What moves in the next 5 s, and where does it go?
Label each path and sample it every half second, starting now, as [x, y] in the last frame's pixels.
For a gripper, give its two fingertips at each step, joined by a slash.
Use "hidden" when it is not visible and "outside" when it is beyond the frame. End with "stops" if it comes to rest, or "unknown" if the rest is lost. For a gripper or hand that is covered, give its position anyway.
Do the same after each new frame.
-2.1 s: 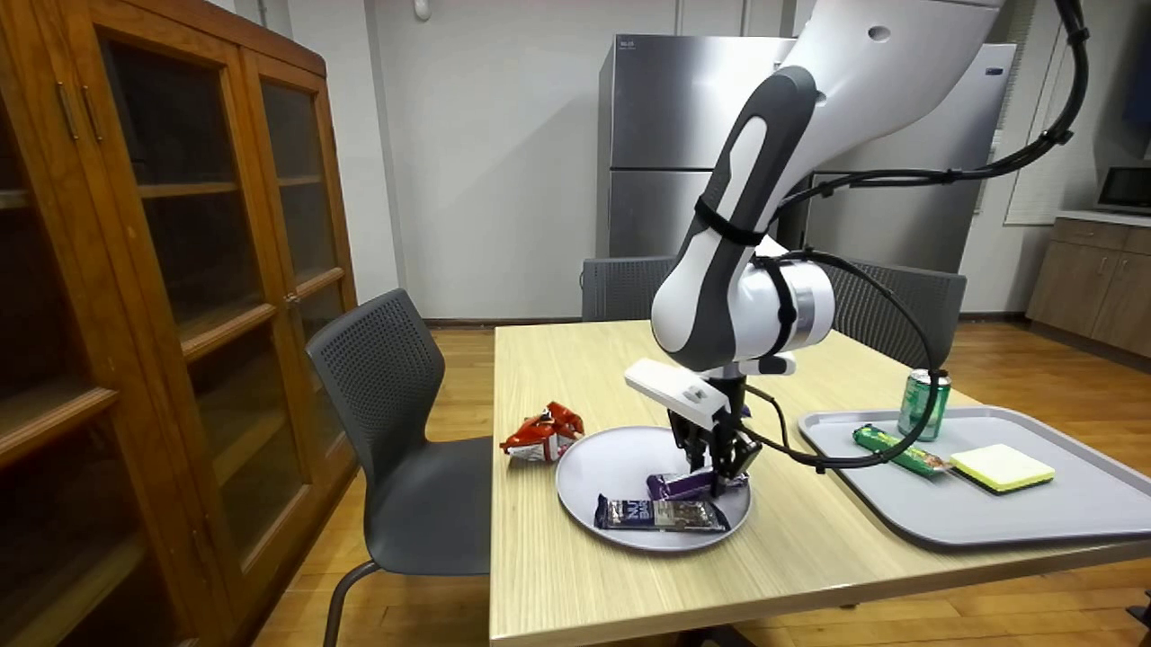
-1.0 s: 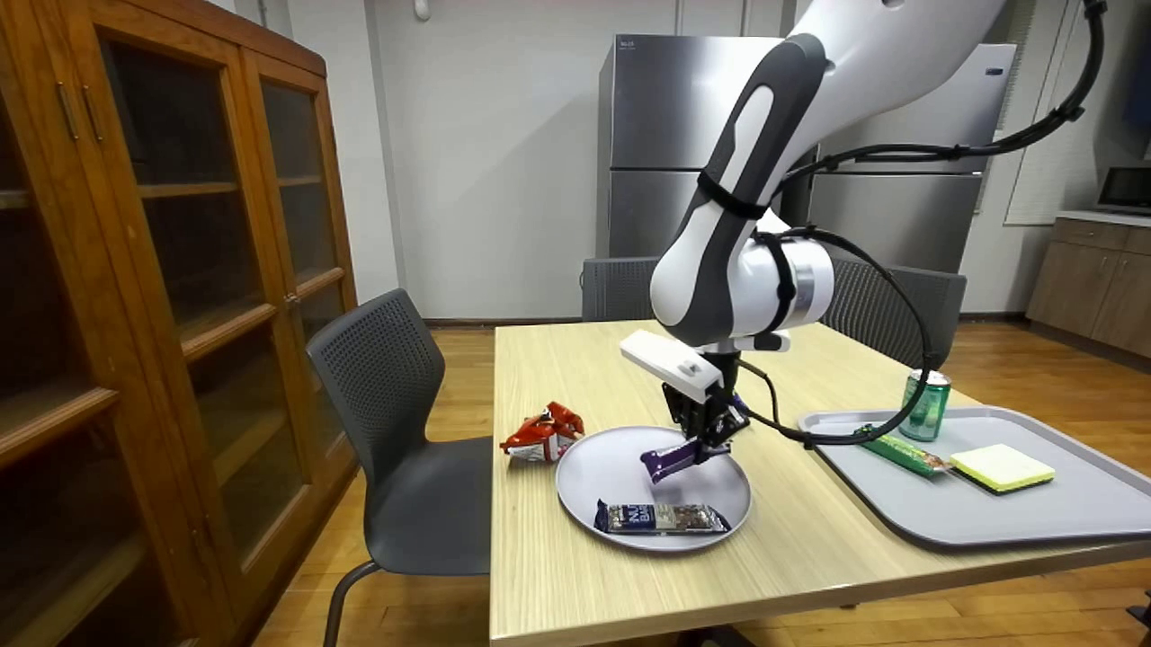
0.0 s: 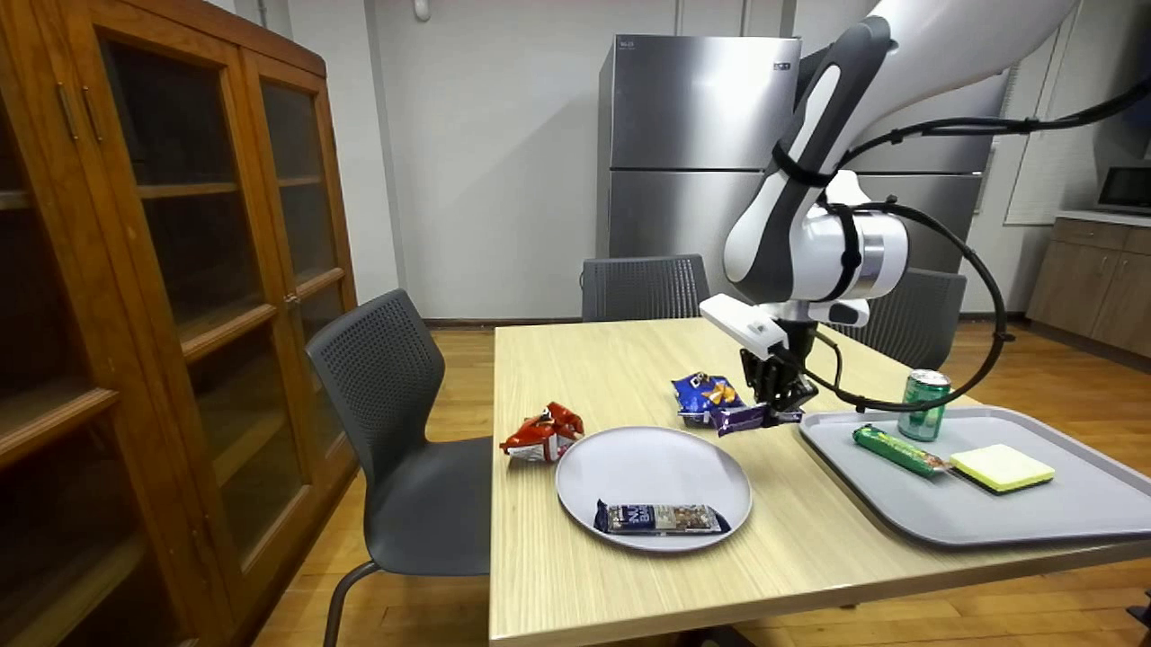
purple snack bar: [757, 417] [775, 427] [780, 437] [777, 440] stops
gripper: [768, 425]/[761, 420] [786, 437]/[780, 431] [788, 447]/[784, 441] [786, 451]/[782, 445] [782, 451]/[777, 442] [781, 461]/[765, 430] [762, 445]/[738, 406] [735, 450]/[704, 410] [712, 464]/[677, 423] [705, 469]/[669, 427] [700, 470]/[665, 429]

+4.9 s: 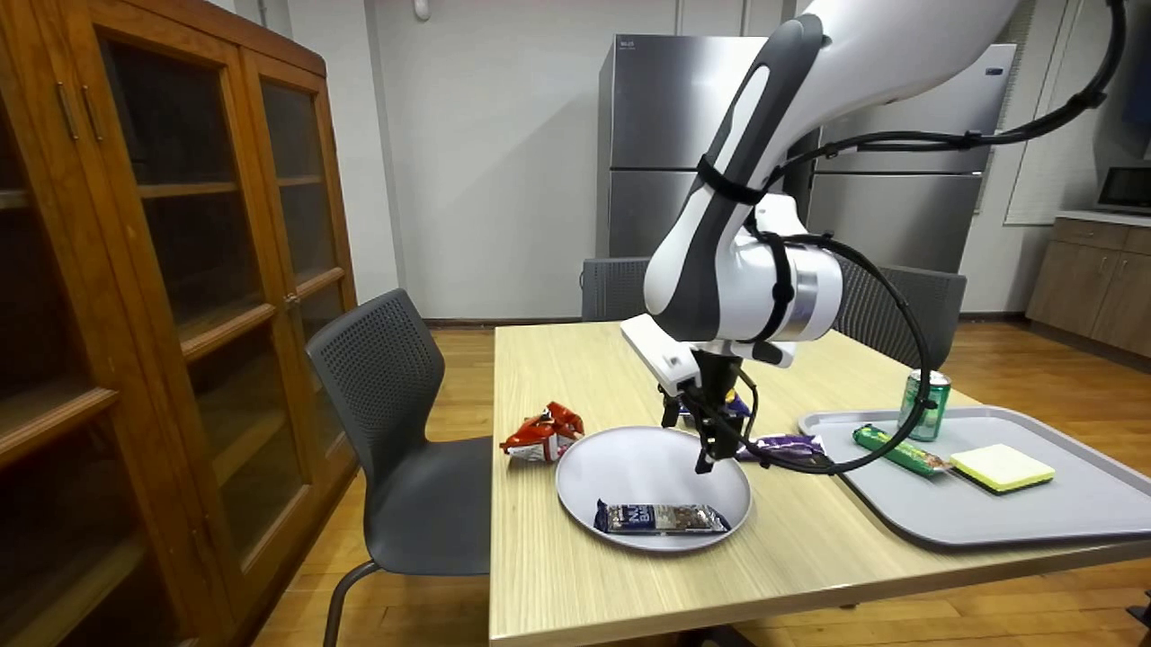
dark blue nut bar: [660, 518] [660, 518] [660, 518] [660, 518] [660, 518] [660, 518] [660, 518] [660, 518] [655, 508] [644, 492] [647, 476]
gripper: [703, 469]/[668, 428] [678, 479]/[650, 435] [682, 501]/[658, 455] [677, 518]/[654, 469] [673, 523]/[651, 473] [675, 526]/[653, 475] [673, 531]/[652, 481] [669, 532]/[649, 484] [659, 522]/[651, 501] [649, 507]/[644, 493] [647, 486]/[642, 472]

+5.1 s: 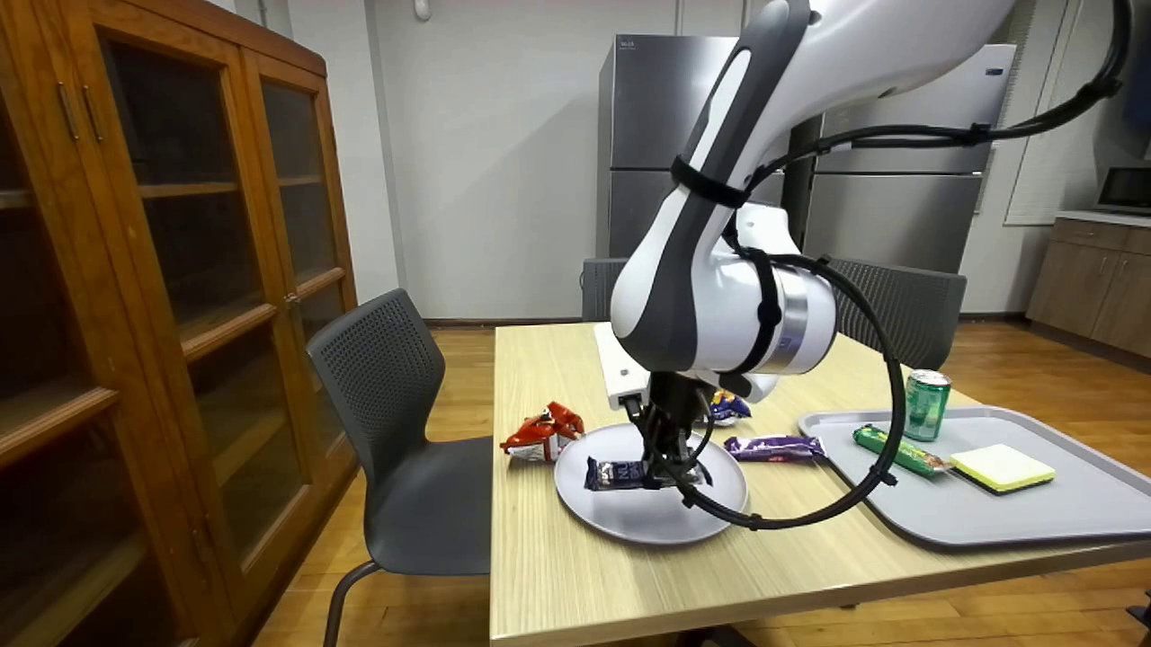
dark blue nut bar: [647, 474] [691, 468] [743, 460] [781, 471] [803, 487] [806, 491] [795, 493] [789, 498] stops
gripper: [650, 485]/[645, 472] [699, 477]/[691, 464] [753, 468]/[743, 455] [795, 478]/[782, 467] [819, 496]/[802, 485] [824, 495]/[807, 485] [811, 496]/[795, 487] [811, 501]/[775, 481] [805, 496]/[752, 458] [798, 486]/[750, 447] [798, 486]/[750, 447]

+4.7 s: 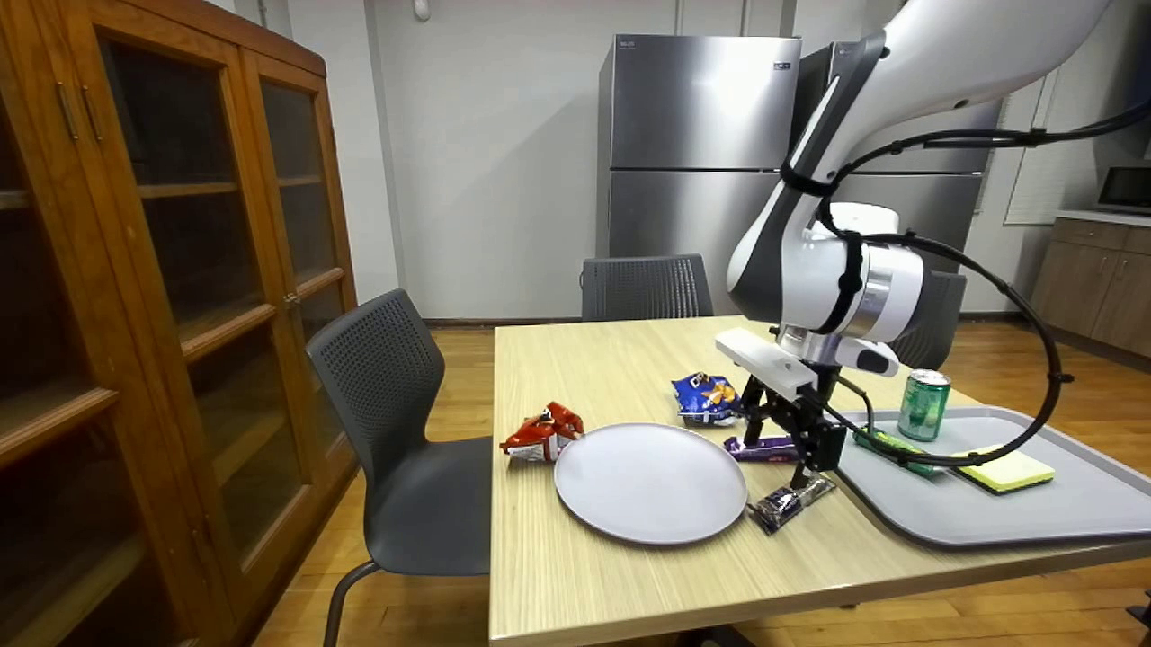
gripper: [798, 486]/[750, 447] [798, 486]/[750, 447] [803, 481]/[757, 442] [844, 442]/[797, 406] [890, 411]/[841, 379] [913, 393]/[866, 363] [928, 384]/[883, 356] [934, 390]/[890, 363] [940, 400]/[896, 374] stops

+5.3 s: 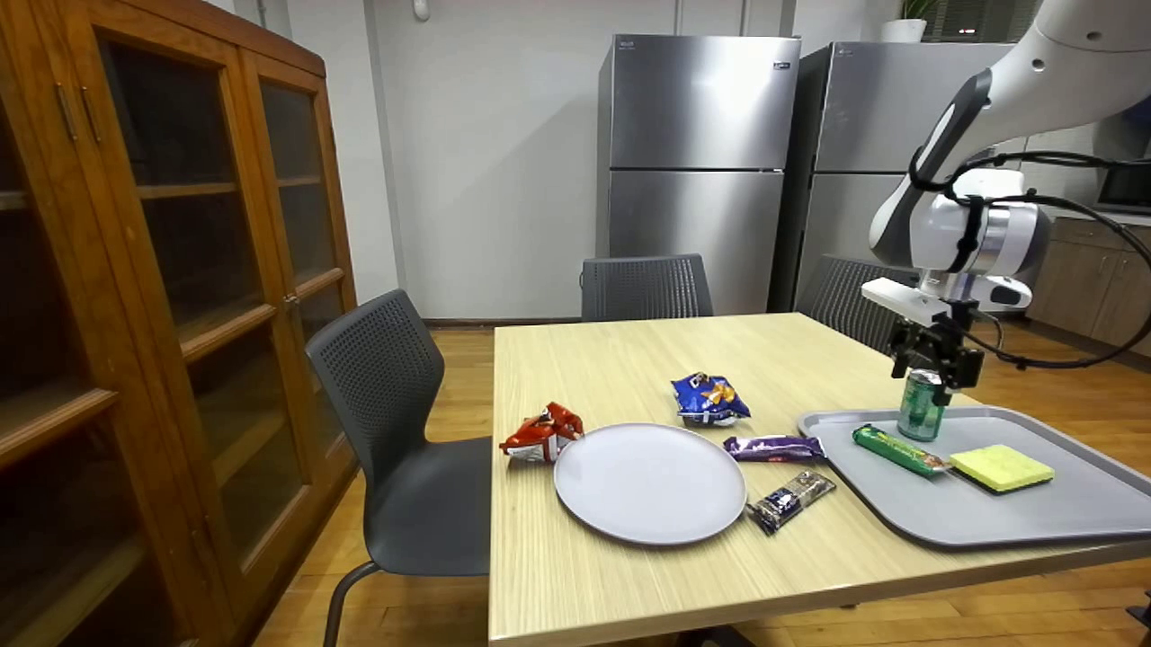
green soda can: [923, 406] [918, 403] [913, 399] [891, 385] [851, 383] [804, 388] [763, 397] [727, 404] [693, 411] [670, 421] [660, 438]
gripper: [943, 405]/[900, 379] [934, 405]/[905, 388] [931, 404]/[901, 386] [911, 387]/[882, 369] [872, 382]/[842, 365] [823, 391]/[790, 373] [783, 400]/[748, 383] [746, 407]/[709, 391] [714, 412]/[675, 396] [688, 421]/[648, 407] [681, 442]/[640, 427]

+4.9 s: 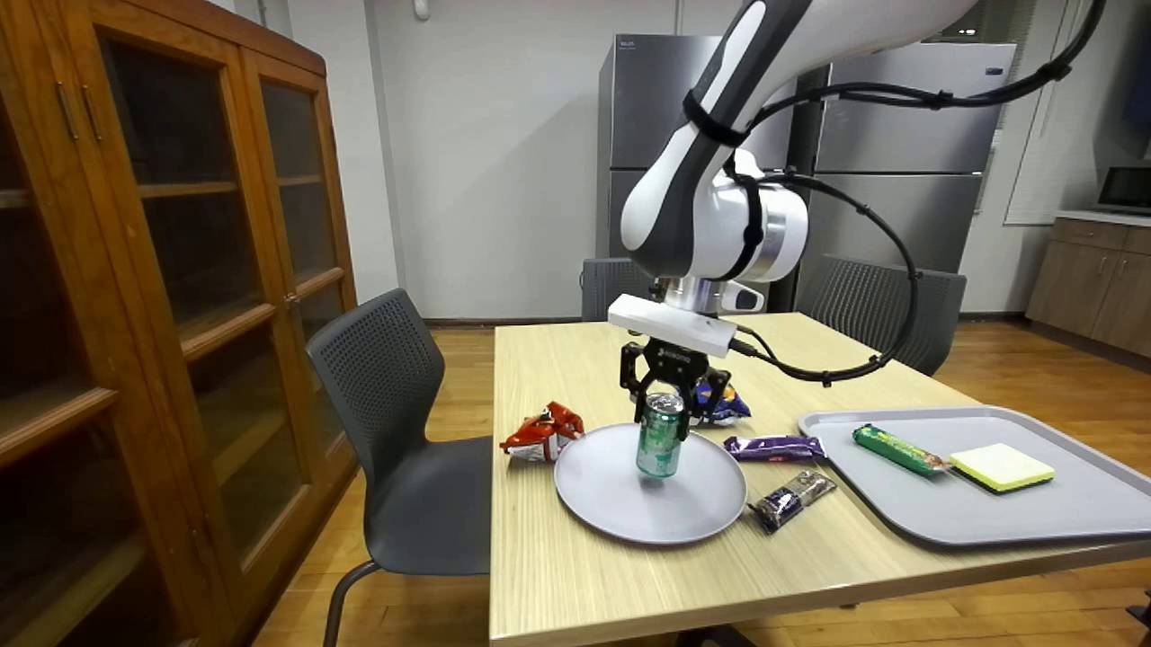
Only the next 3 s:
gripper: [681, 436]/[641, 422] [680, 447]/[639, 433] [686, 431]/[625, 410] [684, 393]/[622, 370] [715, 379]/[649, 357] [776, 381]/[705, 362] [839, 395]/[765, 388]

